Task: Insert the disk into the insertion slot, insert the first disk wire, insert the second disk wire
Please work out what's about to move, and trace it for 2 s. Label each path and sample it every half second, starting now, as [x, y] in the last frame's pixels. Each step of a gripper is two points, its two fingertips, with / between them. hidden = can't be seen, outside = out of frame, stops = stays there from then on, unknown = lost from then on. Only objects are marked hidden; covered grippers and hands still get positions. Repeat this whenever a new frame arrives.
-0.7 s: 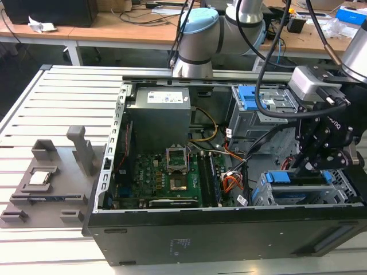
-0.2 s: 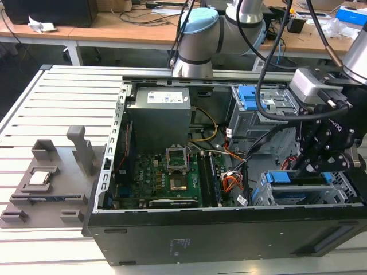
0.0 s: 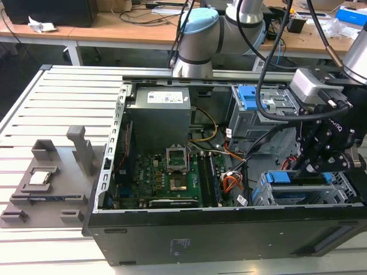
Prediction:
gripper: [302, 167]/[305, 172] [302, 167]/[305, 172] [300, 164]/[307, 175] [305, 156]/[313, 167] [311, 154]/[313, 157]

